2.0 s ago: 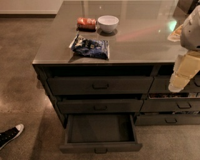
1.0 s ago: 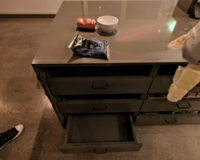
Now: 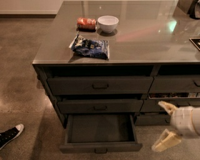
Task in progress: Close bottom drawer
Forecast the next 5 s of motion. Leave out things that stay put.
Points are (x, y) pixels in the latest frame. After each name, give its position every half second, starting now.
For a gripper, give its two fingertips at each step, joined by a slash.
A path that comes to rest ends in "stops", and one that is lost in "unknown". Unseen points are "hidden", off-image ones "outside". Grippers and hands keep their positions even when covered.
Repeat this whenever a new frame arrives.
robot gripper: (159, 103)/(154, 149) (158, 104)/(153, 148) (156, 110)/(151, 152) (155, 121)/(150, 158) (153, 132)/(148, 159) (150, 140)/(145, 159) (148, 143)/(142, 159) (142, 144)/(137, 159) (135, 146)/(132, 157) (127, 149)/(127, 153) (123, 149)/(123, 151)

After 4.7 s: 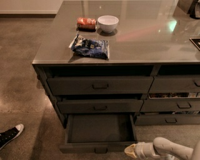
dark gray drawer: (101, 134) (101, 133) (101, 131) (101, 129) (100, 127) (100, 121) (100, 116) stops
robot gripper: (125, 150)/(125, 152) (122, 149)/(122, 151) (121, 147)/(121, 149) (119, 144)/(120, 146) (119, 140)/(118, 150) (119, 131)/(115, 153) (119, 127)/(113, 151) (118, 125)/(113, 149) (117, 122)/(111, 145) (117, 121)/(111, 144) (117, 121)/(111, 143)

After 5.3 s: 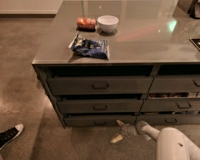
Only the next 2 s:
robot gripper: (117, 120)/(111, 142) (121, 121)/(115, 144) (126, 122)/(120, 145) (132, 122)/(125, 147) (138, 123)/(130, 149)

